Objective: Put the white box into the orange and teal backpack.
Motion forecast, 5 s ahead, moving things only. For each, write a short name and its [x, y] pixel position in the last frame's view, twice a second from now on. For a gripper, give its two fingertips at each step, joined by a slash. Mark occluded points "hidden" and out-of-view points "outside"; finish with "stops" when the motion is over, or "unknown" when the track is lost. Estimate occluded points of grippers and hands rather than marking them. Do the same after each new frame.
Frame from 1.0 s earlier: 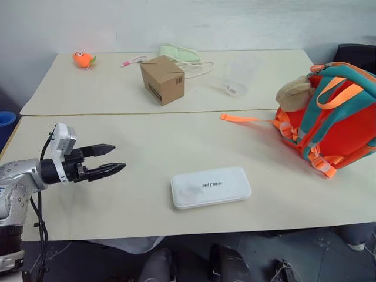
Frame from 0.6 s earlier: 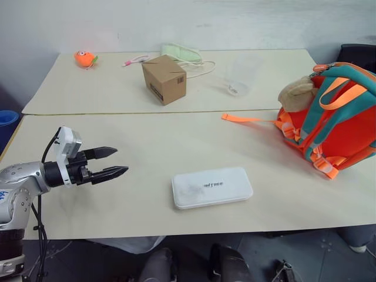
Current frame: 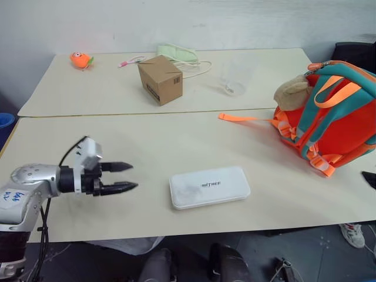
white box: [211, 187] [212, 187] [214, 186] [216, 185] [210, 179] [200, 170] [183, 140] [179, 130] [172, 83] [195, 106] [200, 114]
orange and teal backpack: [333, 116] [333, 116] [333, 116] [333, 116] [333, 116] [333, 116] [331, 115] [329, 111] [308, 129] [290, 153] [290, 155]
beige plush keychain: [295, 95] [295, 95] [295, 95] [295, 95] [295, 95] [295, 95] [291, 93] [286, 88] [253, 117] [253, 158] [255, 159]
left gripper: [139, 185]/[133, 167] [166, 198]/[164, 195] [175, 193]/[171, 191] [183, 187]/[179, 187] [191, 177]/[186, 179] [191, 169]/[187, 171] [171, 142]/[168, 143] [169, 132]/[165, 134] [161, 92]/[158, 94] [177, 116]/[175, 114] [183, 122]/[180, 119]
right gripper: [361, 172]/[364, 172] [274, 182]/[277, 180] [265, 183]/[267, 180] [255, 184]/[257, 181] [261, 183]/[266, 179] [281, 182]/[291, 176] [298, 133]/[305, 130] [291, 119]/[298, 115] [261, 156]/[270, 151] [277, 187]/[281, 181] [280, 190]/[283, 183]

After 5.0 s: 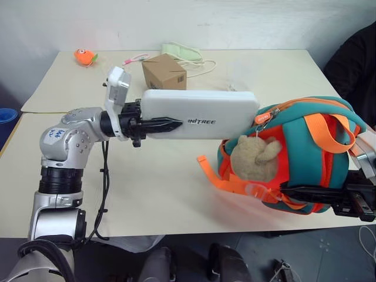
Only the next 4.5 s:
white box: [200, 115] [211, 129] [217, 115] [217, 100] [229, 130] hidden hidden hidden hidden hidden
orange and teal backpack: [290, 155] [291, 155] [296, 154] [300, 154] [300, 152] [300, 150] [298, 149] [298, 148] [297, 148] [291, 147]
beige plush keychain: [255, 159] [259, 168] [262, 159] [267, 153] [263, 162] [256, 158] [251, 149] [254, 144] [233, 130] [200, 156]
left gripper: [183, 122]/[180, 119] [192, 136]/[190, 129] [198, 123]/[195, 118] [197, 109]/[194, 106] [213, 136]/[212, 127] [280, 145]/[281, 135] [233, 133]/[232, 103] [260, 162]/[259, 131] [237, 141]/[233, 121] [201, 166]/[205, 154]
right gripper: [280, 190]/[283, 183] [280, 188]/[284, 183] [283, 190]/[286, 184] [287, 194]/[290, 187] [283, 190]/[287, 183] [271, 184]/[276, 180] [267, 186]/[271, 180] [267, 185]/[270, 179] [274, 184]/[278, 179] [287, 182]/[291, 177]

